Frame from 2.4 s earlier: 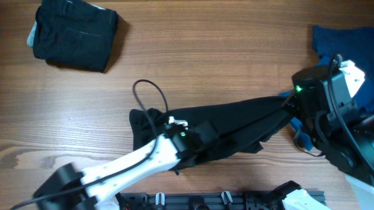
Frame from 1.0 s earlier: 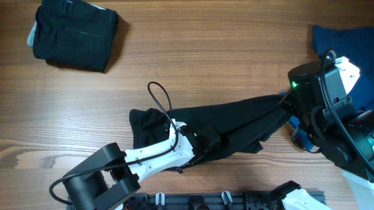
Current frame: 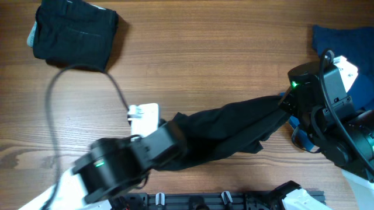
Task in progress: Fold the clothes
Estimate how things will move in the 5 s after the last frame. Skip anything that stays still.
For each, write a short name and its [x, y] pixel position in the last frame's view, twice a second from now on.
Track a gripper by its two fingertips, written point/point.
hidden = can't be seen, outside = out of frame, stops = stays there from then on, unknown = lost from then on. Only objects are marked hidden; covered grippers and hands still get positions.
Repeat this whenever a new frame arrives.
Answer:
black shirt with white logo: [206, 133] [197, 135] [188, 134] [180, 127] [170, 113] [159, 117] [147, 121] [140, 124] stops
robot's left gripper: [159, 140]/[159, 140] [130, 127]/[130, 127] [120, 119]/[120, 119] [99, 111]/[99, 111] [111, 70]/[111, 70] [115, 73]/[115, 73] [115, 85]/[115, 85] [111, 90]/[111, 90] [112, 91]/[113, 91] stops
robot's right gripper: [300, 91]/[300, 91] [308, 97]/[309, 97] [312, 108]/[312, 108] [320, 103]/[321, 103] [318, 78]/[319, 79] [315, 82]/[322, 86] [239, 69]/[264, 73] [190, 92]/[210, 89] [173, 109]/[190, 104] [163, 121]/[178, 115] [160, 122]/[175, 117]

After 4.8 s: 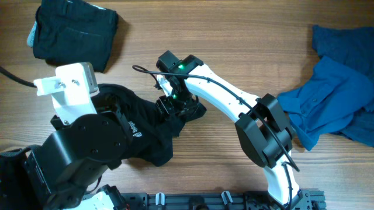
black shirt with white logo: [140, 124] [141, 124] [141, 124] [147, 120] [169, 113] [198, 111] [217, 113] [215, 76] [211, 71] [214, 104] [214, 77]
robot's left gripper: [113, 92]/[114, 92] [114, 93]/[115, 92] [113, 93]/[115, 92] [114, 93]/[115, 92] [116, 92]/[117, 92] [132, 82]/[133, 82] [158, 83]/[158, 83] [158, 15]/[158, 15] [129, 10]/[130, 10] [155, 77]/[155, 77] [154, 16]/[154, 16]
robot's right gripper: [161, 122]/[176, 117] [161, 124]/[176, 119] [169, 124]/[170, 124] [188, 102]/[189, 102] [266, 70]/[266, 70] [318, 86]/[318, 86] [317, 91]/[317, 91] [306, 51]/[306, 51] [304, 53]/[304, 53] [299, 85]/[300, 85] [302, 45]/[302, 46]

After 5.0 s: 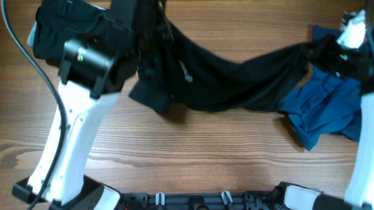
black shirt with white logo: [214, 77] [205, 29] [196, 58] [193, 61] [202, 69] [199, 81] [198, 92] [199, 95] [196, 96] stops
robot's left gripper: [154, 16]/[154, 16] outside outside [112, 11]/[112, 11] [124, 20]/[124, 20] [121, 38]/[121, 38] [142, 49]/[142, 49] [158, 56]/[158, 56] [154, 56]/[154, 56] [150, 57]/[150, 57] [150, 58]/[150, 58]
robot's right gripper: [302, 45]/[302, 46] outside [298, 19]/[298, 19] [310, 24]/[310, 24] [314, 35]/[315, 35] [304, 62]/[305, 62] [287, 83]/[287, 83] [279, 97]/[279, 98] [263, 114]/[263, 115] [249, 114]/[256, 118] [254, 101]/[277, 116]

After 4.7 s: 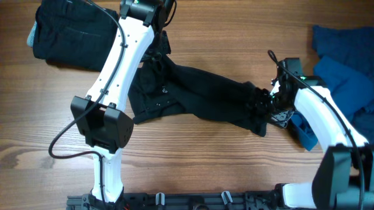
black shirt with white logo: [196, 96] [196, 96] [196, 96] [196, 96] [196, 96] [202, 95] [202, 93] [184, 109] [190, 114] [196, 120] [196, 120]
robot's left gripper: [150, 57]/[150, 57] [150, 58]/[150, 58] [150, 59]/[150, 59] [150, 59]/[150, 59] [150, 59]/[150, 59] [150, 59]/[150, 59] [140, 55]/[140, 55] [112, 70]/[112, 70] [134, 96]/[134, 96] [144, 118]/[144, 118] [147, 123]/[147, 123]
robot's right gripper: [246, 107]/[267, 121] [260, 95]/[280, 113] [251, 95]/[268, 112] [251, 95]/[267, 112] [260, 97]/[260, 98] [270, 89]/[270, 89] [285, 98]/[285, 98] [287, 128]/[287, 128] [282, 126]/[282, 126] [275, 122]/[277, 123] [260, 109]/[281, 122]

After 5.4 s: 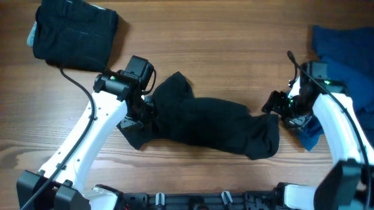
robot's left gripper: [147, 122]/[147, 122] [148, 120]/[148, 120] [148, 120]/[148, 120] [148, 118]/[149, 118] [148, 118]/[149, 118] [148, 118]/[149, 118] [148, 118]/[149, 118] [149, 114]/[149, 114] [149, 109]/[149, 109] [138, 104]/[138, 104] [138, 105]/[139, 104]
robot's right gripper: [264, 110]/[283, 122] [261, 118]/[270, 123] [261, 112]/[273, 118] [261, 113]/[273, 117] [263, 118]/[264, 118] [259, 109]/[259, 109] [274, 111]/[274, 111] [287, 122]/[287, 122] [273, 139]/[273, 139] [248, 150]/[249, 150] [242, 140]/[268, 152]

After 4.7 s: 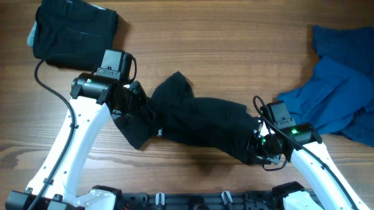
robot's right gripper: [243, 150]/[252, 154] [246, 134]/[272, 148] [251, 134]/[275, 148] [241, 137]/[263, 149] [247, 138]/[269, 151] [241, 140]/[260, 151] [245, 143]/[254, 148] [257, 142]/[257, 142] [253, 136]/[258, 138] [249, 134]/[267, 143] [246, 138]/[261, 147]

